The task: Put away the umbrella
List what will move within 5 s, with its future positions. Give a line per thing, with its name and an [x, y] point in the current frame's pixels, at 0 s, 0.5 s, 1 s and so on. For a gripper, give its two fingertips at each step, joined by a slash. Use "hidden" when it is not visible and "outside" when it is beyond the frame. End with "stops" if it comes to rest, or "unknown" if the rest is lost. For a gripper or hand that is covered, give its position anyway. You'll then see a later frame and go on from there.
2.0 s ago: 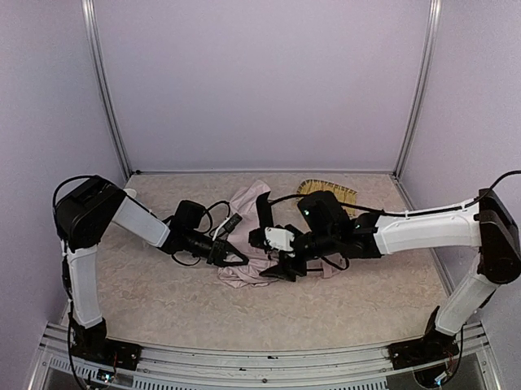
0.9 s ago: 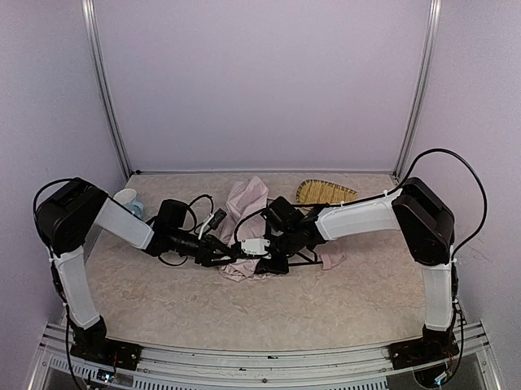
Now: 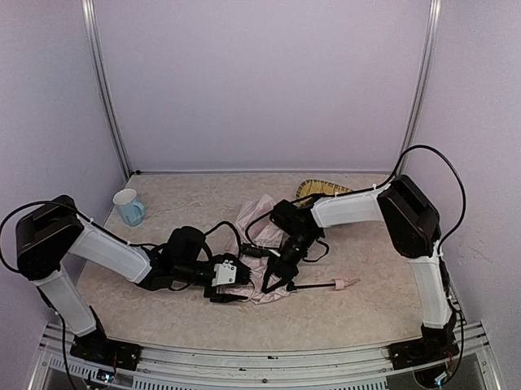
robot's left gripper: [249, 270]/[247, 297] [255, 275]/[255, 287] [256, 274]/[255, 279] [255, 277]/[254, 279] [246, 269]/[246, 277] [246, 268]/[246, 293] [258, 278]/[256, 296] [260, 279]/[259, 287] [258, 274]/[258, 277] [258, 274]/[257, 276] [241, 257]/[241, 272]
robot's right gripper: [266, 291]/[266, 288] [272, 278]/[274, 270] [284, 272]/[287, 249] [270, 290]/[271, 263] [269, 283]/[269, 275] [268, 287]/[268, 283] [269, 293]/[269, 289] [280, 261]/[282, 248] [278, 290]/[281, 255] [273, 279]/[274, 265] [273, 283]/[274, 275]

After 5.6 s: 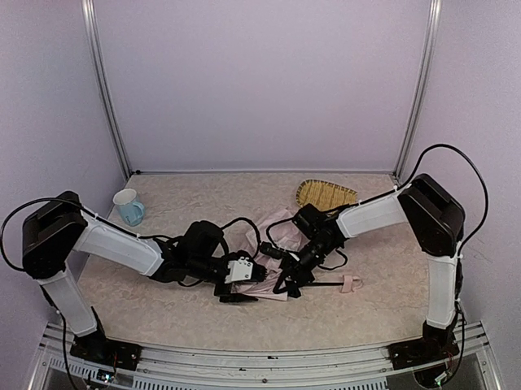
pink folding umbrella: [277, 263] [279, 263] [282, 263] [282, 265] [282, 266] [280, 273] [279, 279] [281, 278] [284, 275] stops
robot's left gripper: [260, 269]/[256, 299] [262, 278]/[261, 289] [263, 282]/[263, 288] [265, 286]/[265, 291] [246, 273]/[247, 290] [217, 221]/[229, 262] [256, 274]/[249, 308] [265, 277]/[263, 295] [269, 277]/[268, 287] stops
robot's right gripper: [275, 293]/[274, 288] [280, 298]/[277, 289] [287, 268]/[293, 243] [280, 294]/[283, 265] [279, 287]/[280, 276] [271, 297]/[271, 289] [270, 296]/[269, 292] [272, 294]/[272, 291] [285, 274]/[290, 260] [281, 293]/[285, 259] [279, 291]/[281, 269]

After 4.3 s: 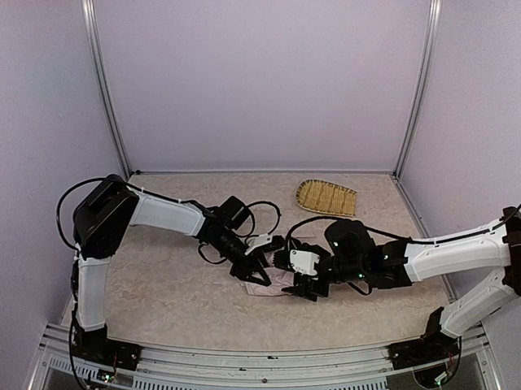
robot's left gripper: [269, 278]/[268, 285] [268, 279]/[267, 285] [265, 279]/[263, 284] [254, 268]/[256, 287] [230, 233]/[239, 263] [262, 258]/[260, 294] [264, 275]/[263, 290] [267, 273]/[267, 282] [270, 282]/[269, 289] [265, 279]/[262, 296] [235, 234]/[248, 264]
robot's right gripper: [283, 289]/[288, 259] [281, 292]/[282, 270] [277, 286]/[278, 276] [276, 288]/[277, 276] [276, 291]/[276, 282] [276, 289]/[275, 282] [278, 289]/[278, 284] [288, 263]/[293, 244] [285, 294]/[288, 265] [284, 288]/[285, 278] [285, 291]/[285, 282]

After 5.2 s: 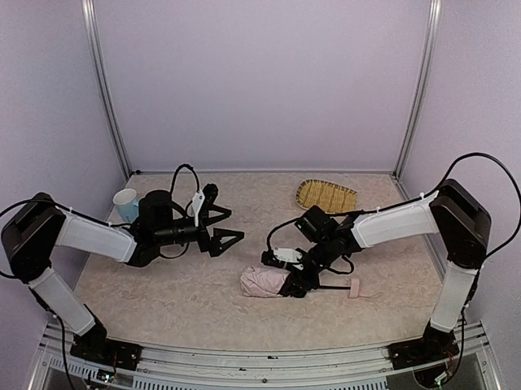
pink folding umbrella: [285, 283] [285, 284] [287, 280] [286, 279] [285, 277] [285, 273] [285, 271] [285, 271] [276, 268] [276, 267] [281, 265]
robot's left gripper: [231, 214]/[243, 236] [266, 250]/[270, 288] [271, 245]/[270, 281] [269, 263]/[266, 299] [270, 263]/[270, 281] [270, 266]/[270, 281] [268, 268]/[269, 282] [268, 268]/[269, 281] [261, 266]/[263, 279] [266, 268]/[267, 281] [271, 272]/[271, 284]
robot's right gripper: [283, 292]/[283, 284] [282, 292]/[282, 287] [286, 288]/[287, 286] [284, 287]/[284, 284] [284, 282]/[284, 279] [290, 256]/[294, 245] [341, 245]/[361, 241] [366, 271]/[377, 270] [302, 262]/[312, 260] [323, 228]/[335, 221] [280, 291]/[281, 263]

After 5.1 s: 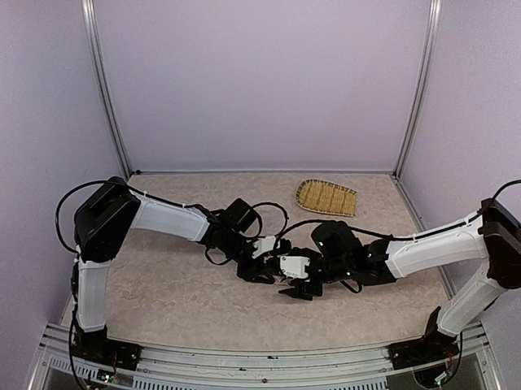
pink folding umbrella: [282, 265] [285, 266] [285, 266] [285, 267] [283, 270] [283, 270] [284, 269] [283, 263] [270, 243] [263, 216] [262, 202]
robot's left gripper: [271, 272]/[271, 284] [271, 273]/[270, 284] [261, 267]/[260, 290] [210, 205]/[229, 240] [254, 243]/[259, 272] [263, 254]/[266, 289] [271, 269]/[271, 280] [272, 263]/[272, 271] [252, 245]/[256, 252] [244, 218]/[249, 226] [246, 202]/[251, 211]
robot's right gripper: [280, 292]/[281, 265] [280, 282]/[281, 261] [276, 274]/[276, 264] [281, 273]/[282, 265] [280, 275]/[280, 269] [278, 276]/[277, 271] [279, 275]/[279, 268] [303, 251]/[307, 234] [311, 238]/[319, 221] [296, 249]/[301, 230] [279, 249]/[283, 227]

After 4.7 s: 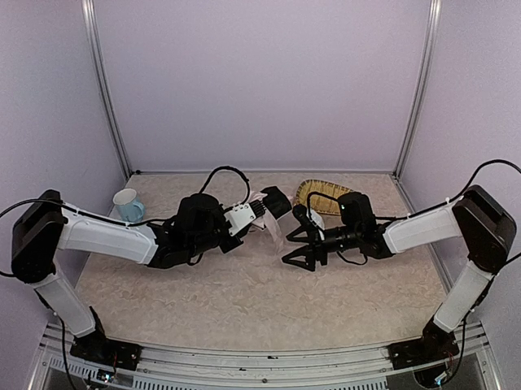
pink folding umbrella: [262, 210] [262, 197] [257, 192] [258, 207] [263, 224] [273, 225] [269, 200] [261, 173] [253, 181] [268, 254] [274, 263]
robot's left gripper: [245, 214]/[250, 222] [247, 201]/[252, 210] [246, 199]/[251, 208] [240, 204]/[245, 212] [245, 225]/[249, 234] [259, 230]/[263, 240] [246, 198]/[252, 205] [250, 177]/[256, 183] [239, 185]/[244, 192] [250, 253]/[252, 262] [258, 262]/[259, 271]
robot's right gripper: [284, 258]/[289, 238] [279, 250]/[281, 229] [273, 245]/[273, 245] [294, 203]/[294, 203] [305, 179]/[305, 179] [300, 152]/[300, 152] [288, 183]/[288, 183] [288, 227]/[288, 227] [292, 221]/[293, 221] [309, 207]/[309, 207] [303, 198]/[303, 198]

